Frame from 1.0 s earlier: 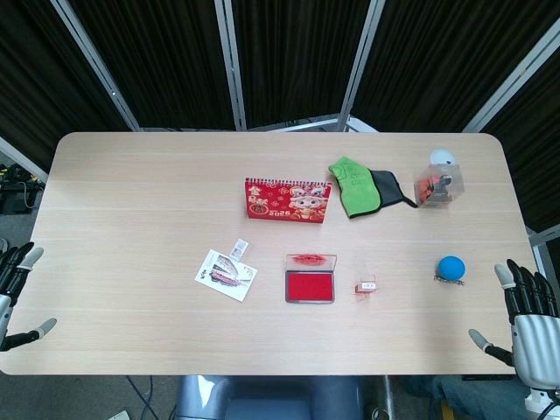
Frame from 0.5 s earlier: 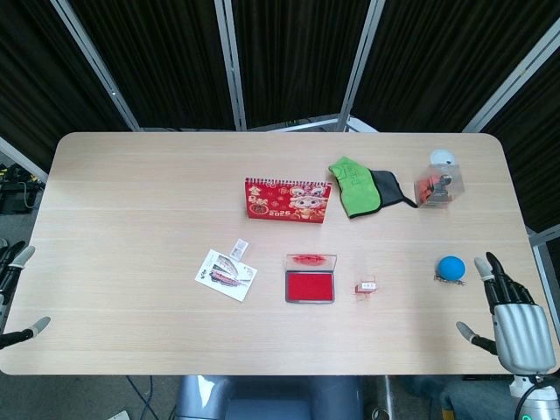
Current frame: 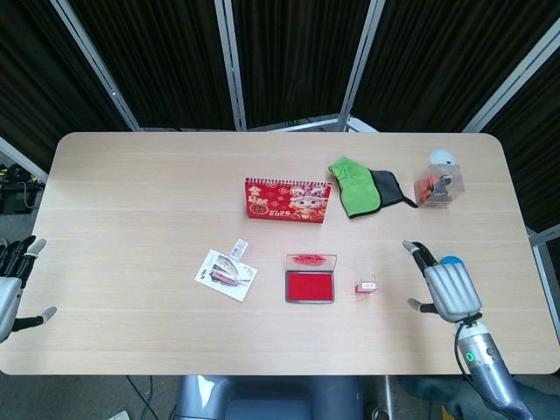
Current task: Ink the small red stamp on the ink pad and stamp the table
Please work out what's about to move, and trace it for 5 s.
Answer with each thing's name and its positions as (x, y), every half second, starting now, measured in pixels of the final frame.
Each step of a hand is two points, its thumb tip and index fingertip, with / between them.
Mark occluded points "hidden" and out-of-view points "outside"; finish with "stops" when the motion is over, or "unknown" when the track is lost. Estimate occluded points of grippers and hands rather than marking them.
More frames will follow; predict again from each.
small red stamp: (366, 287) (366, 287) (366, 287) (366, 287) (363, 286) (356, 284) (332, 283) (317, 285) (317, 286) (319, 287) (321, 284)
left robot hand: (55, 309)/(45, 241) (65, 306)/(59, 240) stops
right robot hand: (409, 301)/(404, 242) (386, 299)/(380, 263) (373, 296)/(369, 274) (369, 293)/(366, 278) (365, 290)/(363, 281) (359, 288)/(357, 280) (333, 287)/(330, 278) (317, 289)/(314, 279) (317, 291)/(315, 281) (320, 292)/(317, 282) (322, 288)/(320, 278)

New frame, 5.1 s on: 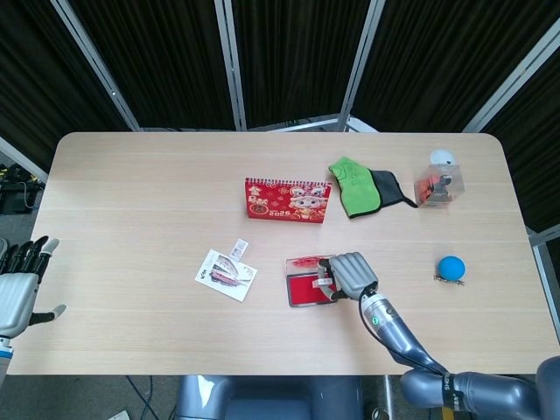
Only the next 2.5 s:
small red stamp: (322, 283) (365, 278) (378, 281) (377, 284) stops
right robot hand: (323, 287)/(321, 277) (368, 283)/(367, 274) (381, 286)/(380, 276) (379, 288)/(378, 279) stops

